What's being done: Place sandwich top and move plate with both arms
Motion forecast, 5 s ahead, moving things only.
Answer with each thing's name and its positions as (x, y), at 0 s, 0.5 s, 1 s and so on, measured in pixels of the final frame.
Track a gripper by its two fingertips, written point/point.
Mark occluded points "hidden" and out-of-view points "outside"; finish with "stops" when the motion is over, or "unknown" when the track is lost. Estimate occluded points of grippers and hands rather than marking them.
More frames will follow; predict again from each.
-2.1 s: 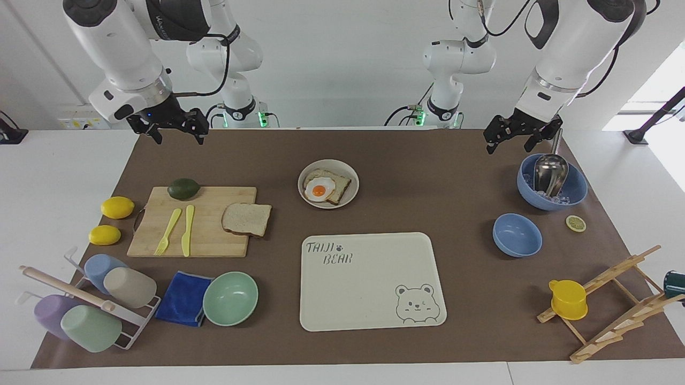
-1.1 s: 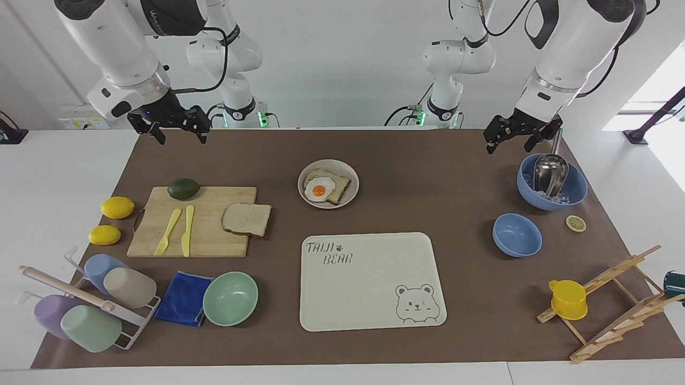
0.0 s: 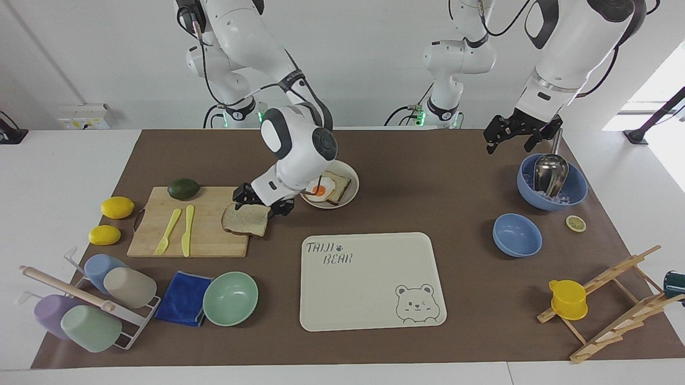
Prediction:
plain bread slice: (246, 219) (246, 219) (246, 219) (245, 219) (245, 219) (246, 218) (249, 215) (284, 199) (313, 188) (322, 187) (324, 188)
robot's right gripper: (237, 208)/(267, 217) (241, 231)/(271, 239) (245, 228)/(274, 236) (243, 221)/(271, 228) (242, 218)/(270, 225) (249, 219)/(262, 222) (260, 212)/(263, 213) (309, 188)/(312, 189) (335, 178)/(338, 179) (337, 184)/(340, 185) (334, 181)/(347, 184)

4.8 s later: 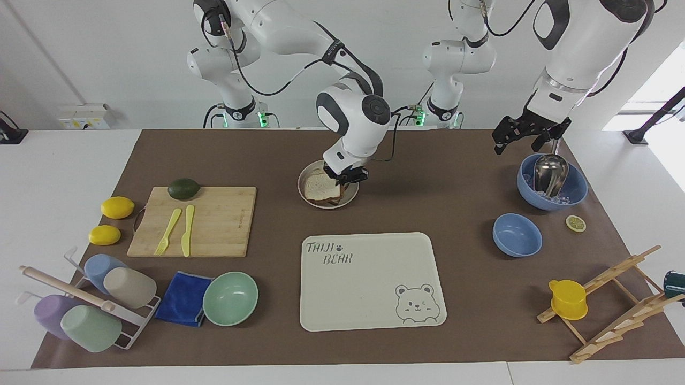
robot's left gripper: (500, 152)/(533, 149) (500, 152)/(533, 149) (478, 162)/(508, 158) (417, 168)/(446, 167) (382, 178)/(409, 177) (368, 183)/(395, 183) (355, 182)/(380, 183) (350, 179)/(373, 180) (349, 178)/(366, 179) (347, 180)/(360, 181) (351, 181)/(353, 181)
robot's right gripper: (336, 184)/(341, 185) (314, 175)/(342, 182) (250, 163)/(283, 172) (196, 150)/(230, 156) (170, 145)/(207, 147) (165, 145)/(201, 148) (165, 143)/(202, 146) (160, 146)/(197, 149) (155, 144)/(192, 147) stops

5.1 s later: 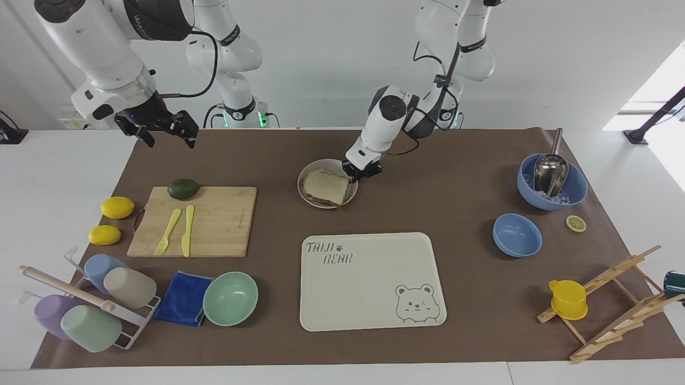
plain bread slice: (325, 187) (326, 187) (331, 191) (335, 195) (338, 196) (354, 212) (363, 241) (371, 277) (375, 285) stops
round white plate: (327, 184) (328, 184) (334, 186) (338, 189) (341, 191) (356, 206) (363, 233) (370, 268) (373, 276) stops
bread slice with fried egg: (326, 187) (327, 187) (332, 190) (336, 192) (339, 194) (354, 209) (362, 236) (369, 272) (372, 281) stops
robot's left gripper: (351, 181)/(353, 181) (352, 183)/(354, 183) (360, 184)/(361, 184) (364, 186)/(366, 186) (368, 186)/(369, 187) (391, 202)/(392, 202) (396, 237)/(397, 237) (400, 257)/(401, 257) (402, 264)/(404, 264) (402, 265)/(405, 264) (411, 266)/(434, 263)

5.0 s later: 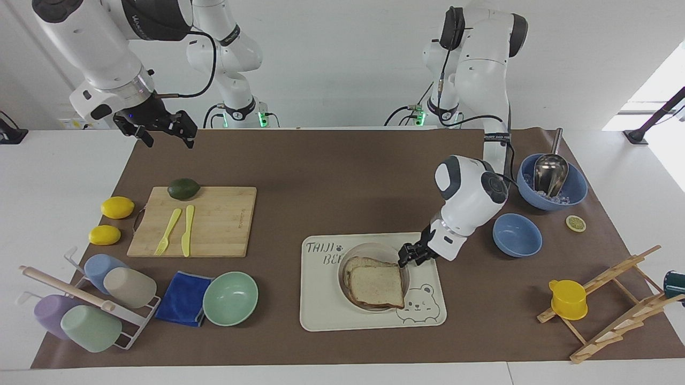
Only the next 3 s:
robot's left gripper: (412, 266)/(435, 263) (453, 246)/(481, 243) (478, 206)/(511, 204) (488, 159)/(520, 157) (493, 137)/(525, 135) stops

